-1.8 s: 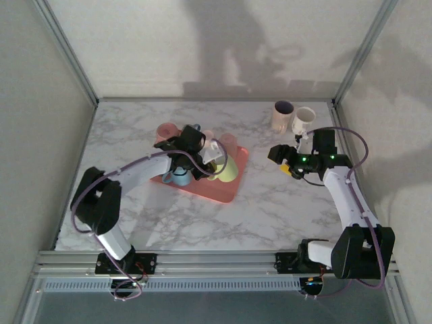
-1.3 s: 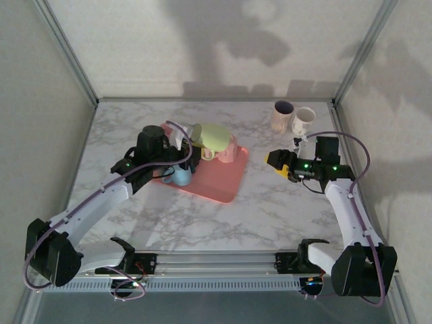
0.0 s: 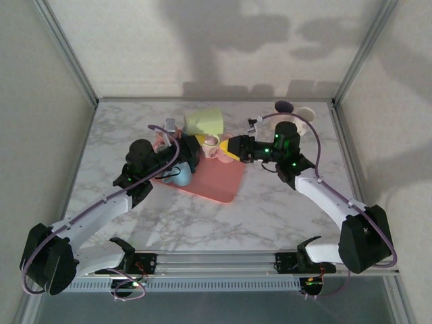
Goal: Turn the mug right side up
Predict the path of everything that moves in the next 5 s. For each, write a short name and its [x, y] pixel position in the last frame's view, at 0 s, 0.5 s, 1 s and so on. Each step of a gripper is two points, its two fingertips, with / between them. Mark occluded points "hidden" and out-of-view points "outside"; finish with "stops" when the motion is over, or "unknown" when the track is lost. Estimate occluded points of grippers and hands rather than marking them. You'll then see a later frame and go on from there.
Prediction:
yellow-green mug: [204, 124] [208, 125] [209, 126] [229, 127] [264, 136] [292, 148] [292, 144] [292, 140] stops
robot's left gripper: [202, 138]/[203, 138] [207, 141]/[208, 140] [207, 140]/[208, 139] [195, 136]/[205, 135] [185, 136]/[199, 140] [188, 140]/[202, 144] [190, 142]/[204, 145] [190, 145]/[205, 148] [189, 148]/[204, 152] [180, 149]/[197, 152] [162, 156]/[178, 163]
robot's right gripper: [220, 146]/[223, 150] [213, 142]/[214, 145] [212, 141]/[213, 142] [225, 141]/[226, 141] [270, 151]/[273, 152] [294, 158]/[297, 159] [293, 151]/[296, 152] [290, 147]/[293, 148] [287, 148]/[291, 149] [284, 146]/[295, 148] [281, 149]/[294, 152]

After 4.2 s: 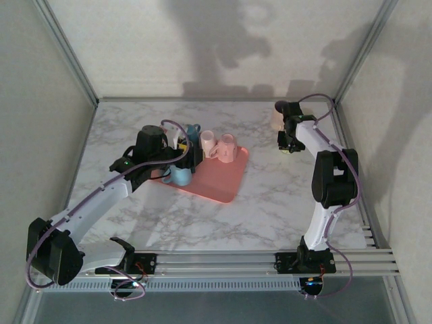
light blue mug: [179, 172] [179, 172] [179, 172] [179, 172] [179, 172] [179, 172] [180, 172] [182, 172] [186, 174] [189, 167] [195, 155]
robot's left gripper: [187, 148]/[202, 151] [172, 151]/[189, 154] [160, 165]/[173, 177] [155, 168]/[165, 182] [159, 166]/[164, 180] [163, 167]/[167, 180] [168, 167]/[170, 177] [171, 171]/[172, 177] [174, 172]/[175, 175] [175, 173]/[176, 175] [180, 154]/[182, 156]
robot's right gripper: [285, 147]/[292, 148] [284, 144]/[298, 147] [277, 153]/[290, 157] [271, 158]/[283, 161] [269, 154]/[281, 158] [268, 154]/[280, 158] [269, 152]/[280, 157] [269, 153]/[280, 158] [268, 153]/[278, 158] [266, 155]/[276, 159] [255, 152]/[262, 155]

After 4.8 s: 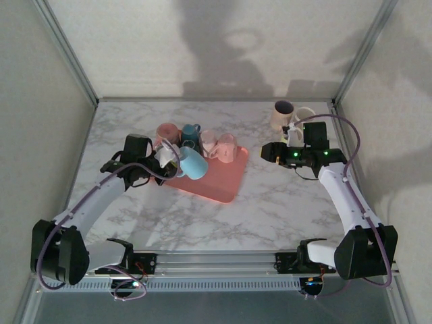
light blue mug: [191, 163] [200, 143] [209, 123] [213, 114] [213, 113] [214, 114] [234, 122] [247, 128] [260, 134] [270, 138] [267, 137]
robot's left gripper: [178, 166]/[179, 168] [185, 136]/[186, 137] [212, 133]/[213, 133] [213, 131]/[214, 130] [214, 128]/[215, 127] [213, 130]/[215, 128] [200, 134]/[208, 131] [191, 142]/[202, 142] [186, 146]/[199, 146] [186, 150]/[199, 149] [184, 153]/[197, 152]
robot's right gripper: [260, 154]/[269, 157] [251, 151]/[255, 152] [227, 145]/[228, 146] [222, 134]/[222, 137] [220, 128]/[220, 130] [220, 130]/[220, 130] [238, 137]/[239, 137] [268, 151]/[270, 152] [273, 153]/[275, 153] [268, 146]/[270, 146] [266, 145]/[268, 145]

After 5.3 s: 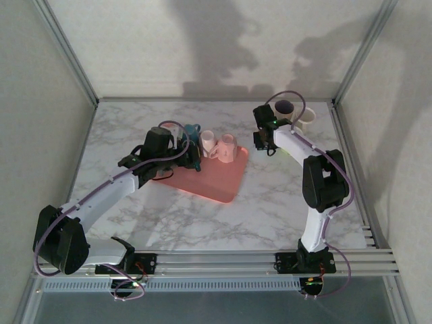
dark green mug: [191, 155] [191, 155] [191, 155] [191, 155] [191, 155] [191, 155] [191, 152] [195, 139] [207, 125] [216, 120] [224, 117]
robot's left gripper: [184, 153]/[196, 152] [180, 155]/[193, 153] [183, 165]/[194, 161] [188, 173]/[199, 168] [194, 165]/[204, 161] [191, 168]/[200, 165] [192, 166]/[195, 165] [194, 156]/[197, 155] [217, 135]/[219, 134] [228, 126]/[229, 125] [231, 128]/[232, 127]
robot's right gripper: [263, 144]/[268, 144] [264, 143]/[274, 144] [267, 153]/[280, 155] [267, 158]/[279, 161] [268, 155]/[281, 158] [272, 153]/[284, 157] [272, 153]/[284, 157] [256, 159]/[263, 166] [244, 140]/[244, 147] [241, 131]/[240, 140] [243, 134]/[243, 138]

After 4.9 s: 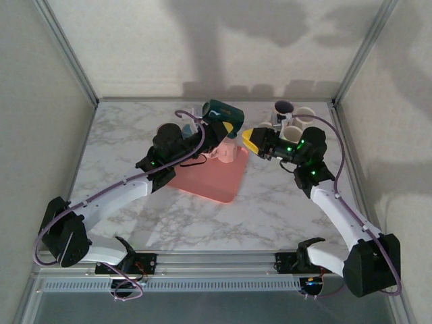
dark green mug: [223, 117] [228, 118] [232, 120] [237, 122] [245, 129] [289, 134] [320, 150] [321, 151] [319, 149] stops
robot's left gripper: [231, 128]/[232, 127] [235, 131]/[236, 130] [238, 129]/[239, 127] [243, 132]/[244, 130] [243, 137]/[247, 129] [207, 135]/[223, 132] [195, 139]/[215, 141] [197, 142]/[216, 145] [197, 142]/[216, 145] [198, 140]/[214, 145] [212, 137]/[220, 153]
robot's right gripper: [243, 134]/[243, 140] [243, 134]/[244, 136] [245, 132]/[246, 133] [245, 130]/[247, 131] [249, 129]/[249, 129] [283, 128]/[284, 128] [321, 146]/[322, 147] [316, 143]/[317, 143] [309, 139]/[316, 142] [309, 131]/[320, 136] [281, 141]/[291, 145]

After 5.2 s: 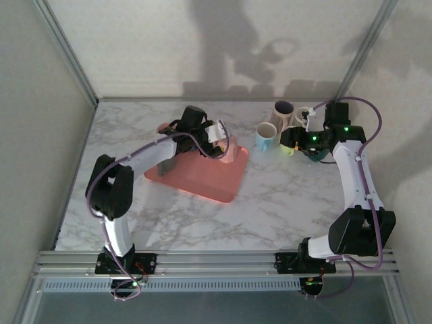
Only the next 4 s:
robot's left gripper: [217, 131]/[223, 148] [221, 132]/[224, 149] [225, 137]/[228, 152] [219, 140]/[227, 152] [217, 145]/[227, 151] [220, 152]/[229, 156] [220, 153]/[229, 157] [224, 156]/[230, 159] [227, 156]/[229, 158]

